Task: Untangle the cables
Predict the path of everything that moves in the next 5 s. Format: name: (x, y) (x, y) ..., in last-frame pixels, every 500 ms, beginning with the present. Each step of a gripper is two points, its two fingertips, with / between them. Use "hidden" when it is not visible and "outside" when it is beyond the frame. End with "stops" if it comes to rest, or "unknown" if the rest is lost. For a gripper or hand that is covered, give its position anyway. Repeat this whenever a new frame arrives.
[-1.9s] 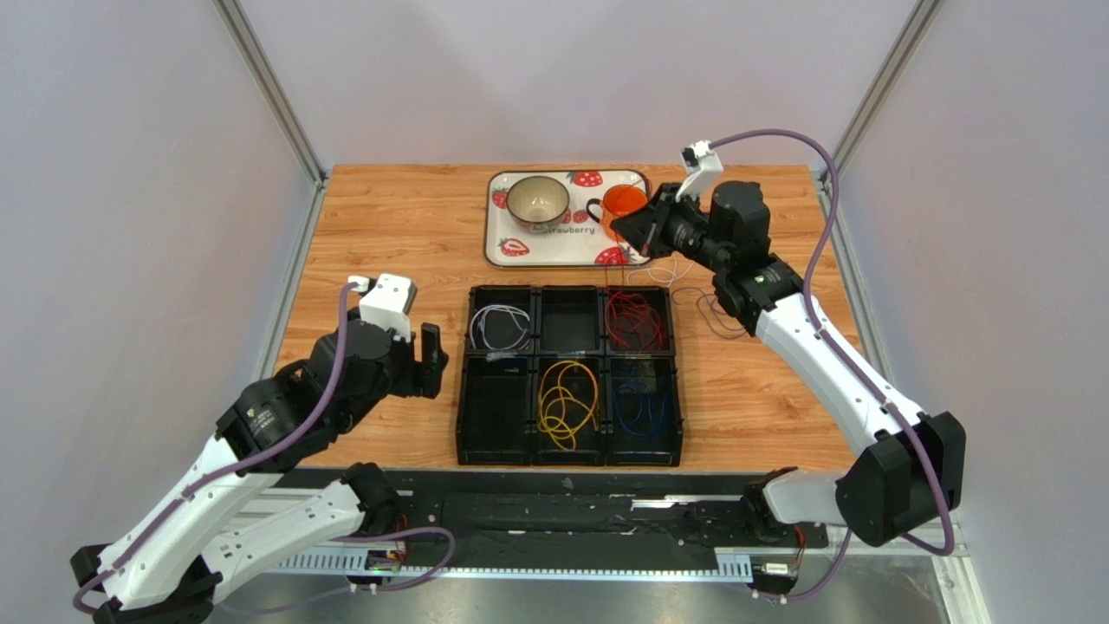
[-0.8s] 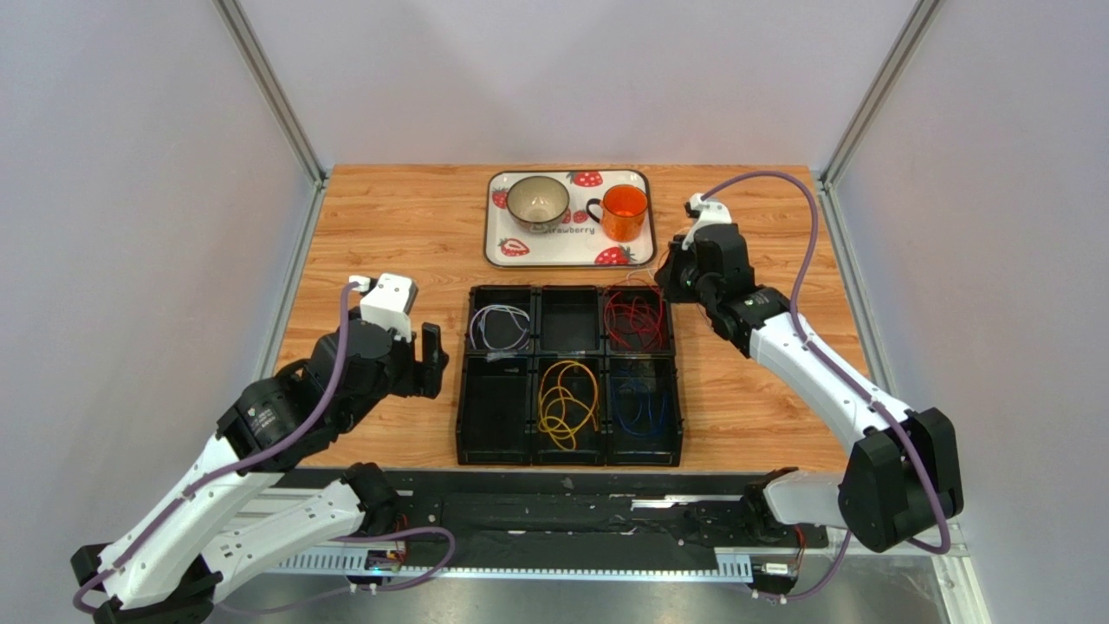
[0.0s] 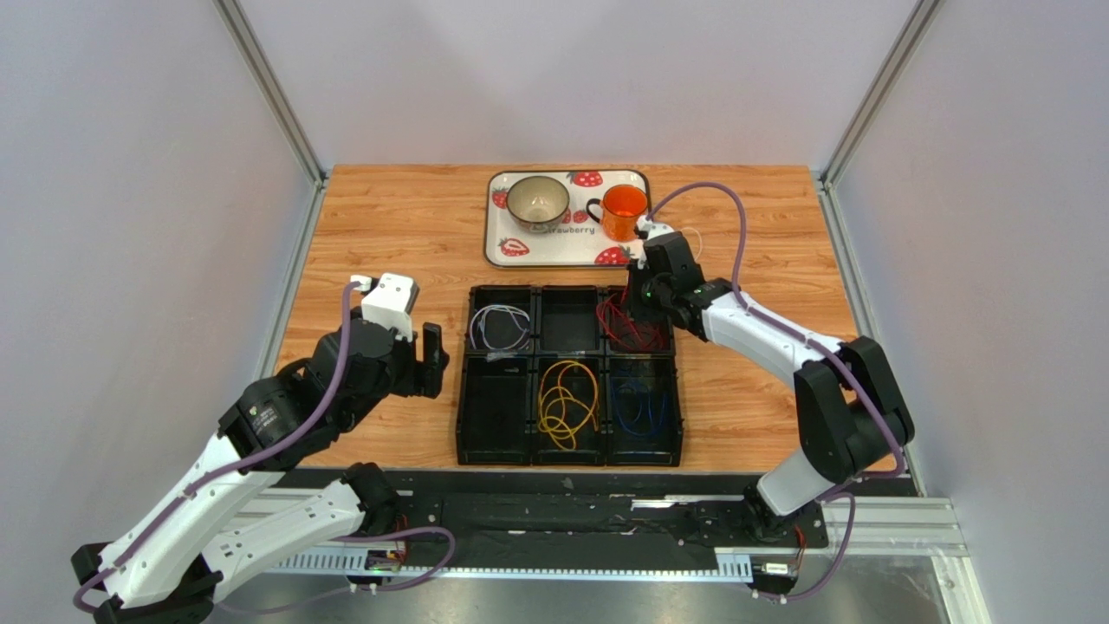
robot's right gripper: (623, 308)/(623, 308) (618, 314)/(618, 314) (628, 313)/(628, 313) (628, 310)/(642, 307) (633, 302)/(650, 300) (643, 288)/(661, 286) (664, 267)/(692, 268) (670, 231)/(695, 237) (678, 227)/(696, 240) (673, 226)/(687, 240) (677, 233)/(688, 246)

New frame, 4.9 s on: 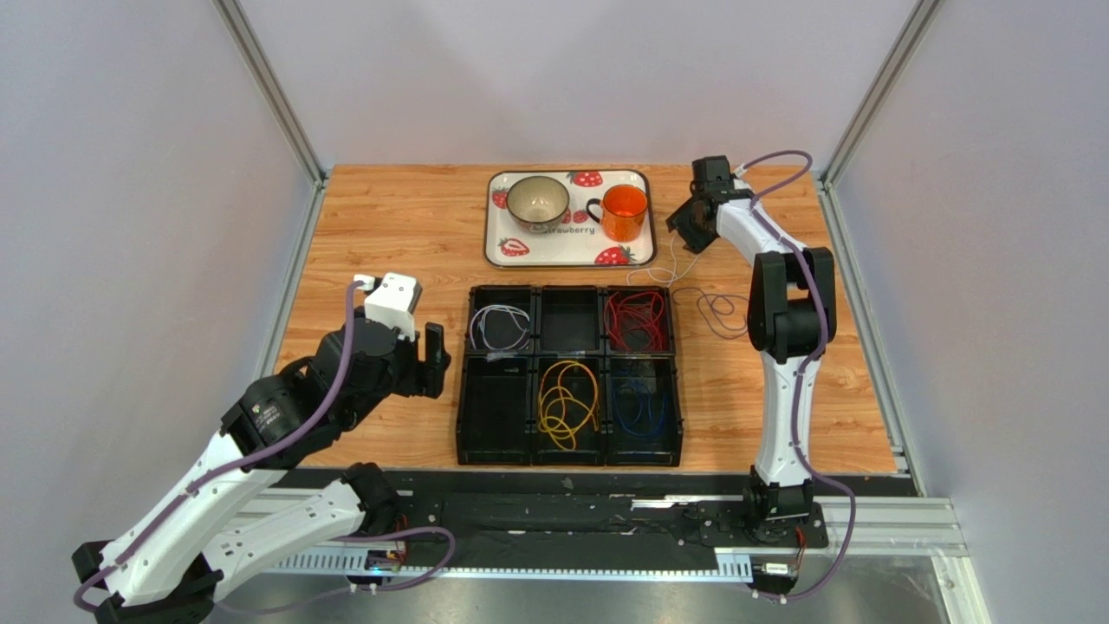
white cable: (676, 260) (676, 260) (680, 259) (688, 223) (673, 210) (624, 246) (596, 271) (567, 292) (536, 302) (515, 309) (504, 320)
robot's right gripper: (676, 231)/(688, 245) (679, 226)/(688, 236) (685, 228)/(685, 228) (702, 150)/(702, 150) (686, 125)/(686, 125) (620, 166)/(620, 166) (569, 198)/(569, 198) (535, 227)/(535, 227) (495, 232)/(495, 232) (472, 245)/(472, 245) (477, 285)/(477, 285)

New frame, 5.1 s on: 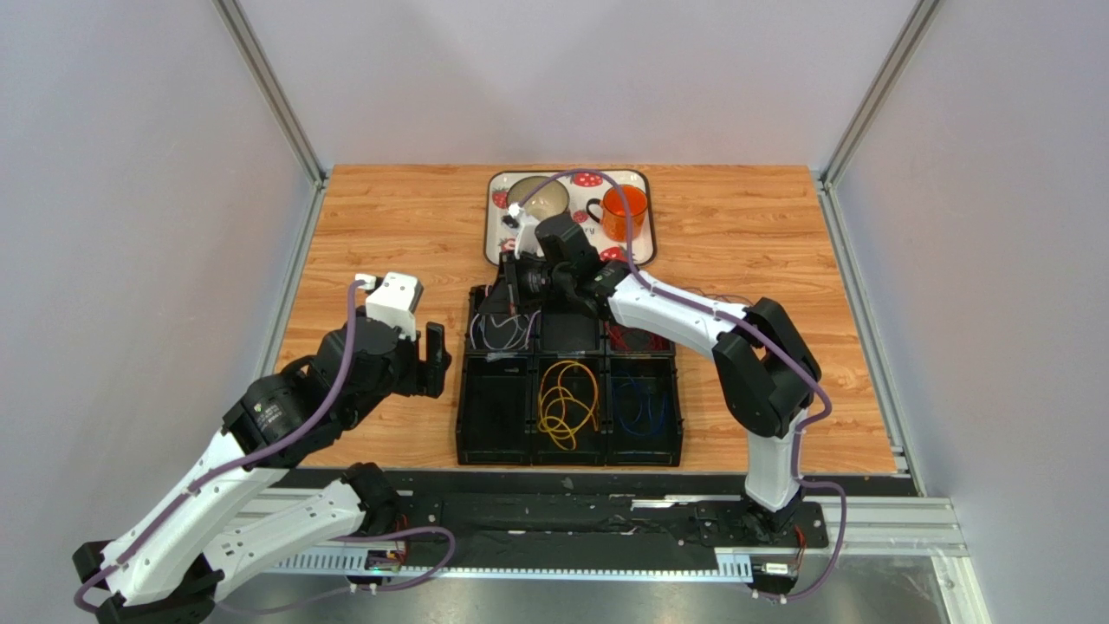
robot's left gripper: (407, 346)/(450, 357) (407, 346)/(450, 357) (407, 346)/(449, 357) (407, 346)/(449, 357) (407, 346)/(450, 356) (379, 352)/(423, 358) (365, 348)/(418, 349) (355, 349)/(407, 347) stops
robot's right gripper: (481, 310)/(481, 310) (468, 305)/(468, 305) (481, 315)/(481, 315) (477, 327)/(485, 325) (490, 331)/(511, 325) (505, 323)/(550, 309) (523, 324)/(571, 308) (539, 294)/(591, 276) (658, 248)/(710, 257) (691, 289)/(736, 303) (693, 301)/(728, 312)

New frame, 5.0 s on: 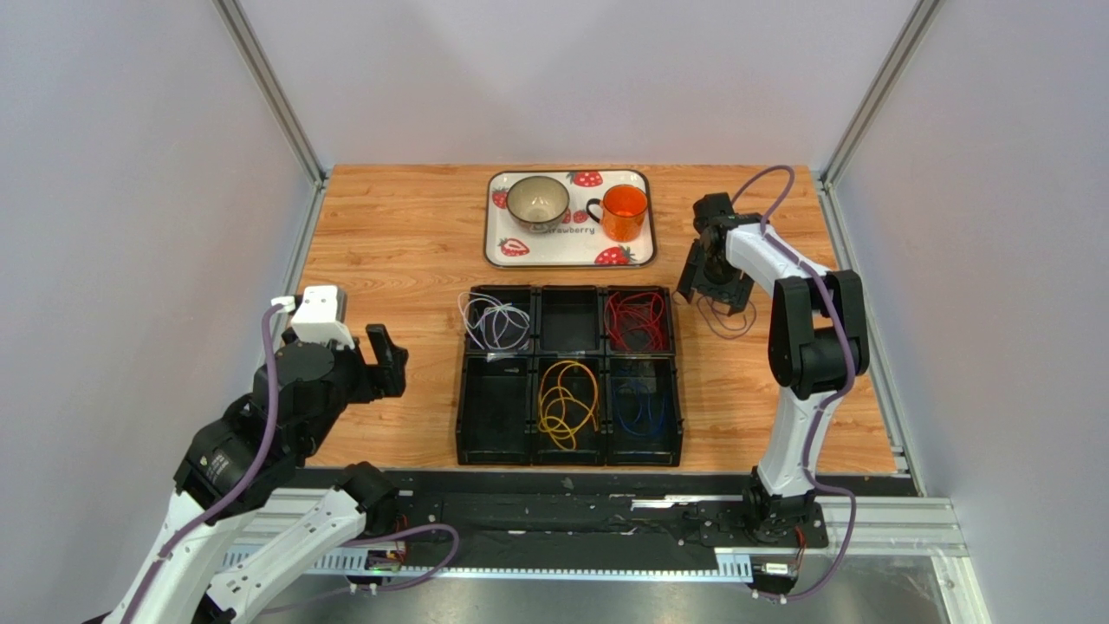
dark blue cable: (723, 312) (723, 312) (719, 309) (718, 290) (708, 267) (658, 230) (623, 220) (557, 261) (497, 331) (477, 374) (488, 401)
robot's right gripper: (693, 301)/(729, 312) (700, 301)/(718, 306) (709, 299)/(709, 299) (715, 276)/(715, 276) (710, 234)/(710, 234) (664, 166)/(664, 166) (613, 158)/(613, 158) (531, 209)/(531, 209) (465, 294)/(465, 294) (458, 343)/(458, 343) (469, 367)/(469, 367)

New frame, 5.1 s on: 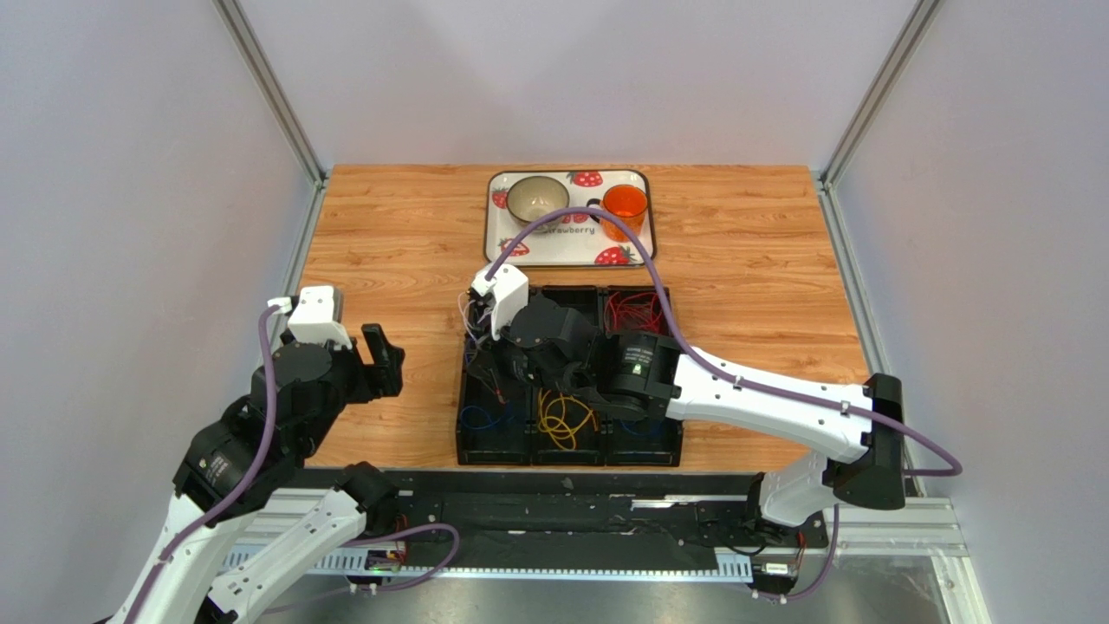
robot's left gripper: (353, 352)/(401, 349) (353, 352)/(401, 349) (354, 352)/(402, 350) (354, 352)/(402, 350) (356, 352)/(405, 350) (372, 360)/(413, 359) (357, 345)/(403, 336) (355, 330)/(402, 322) (348, 310)/(393, 303) (367, 306)/(413, 304) (364, 297)/(411, 294)
robot's right gripper: (470, 369)/(470, 369) (468, 391)/(468, 391) (477, 406)/(477, 406) (474, 412)/(494, 397) (526, 325)/(562, 309) (581, 352)/(622, 339) (601, 367)/(646, 354) (621, 374)/(667, 362) (627, 379)/(673, 367) (645, 361)/(696, 352) (755, 313)/(805, 340)

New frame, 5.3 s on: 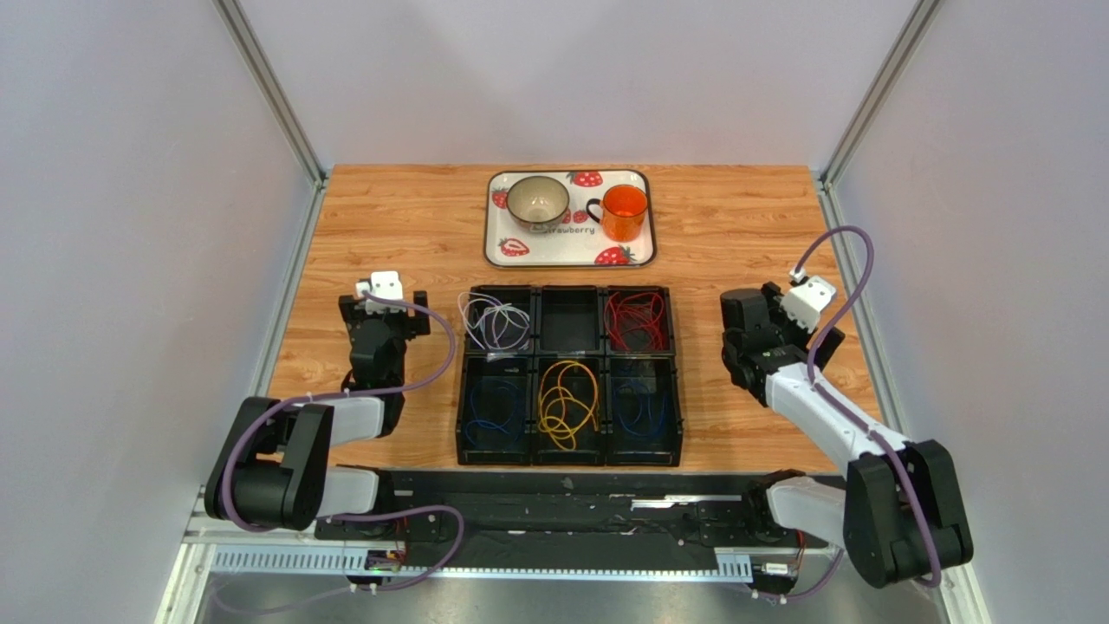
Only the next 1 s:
robot's right gripper: (786, 322)/(828, 354) (749, 308)/(795, 326) (728, 307)/(775, 317)

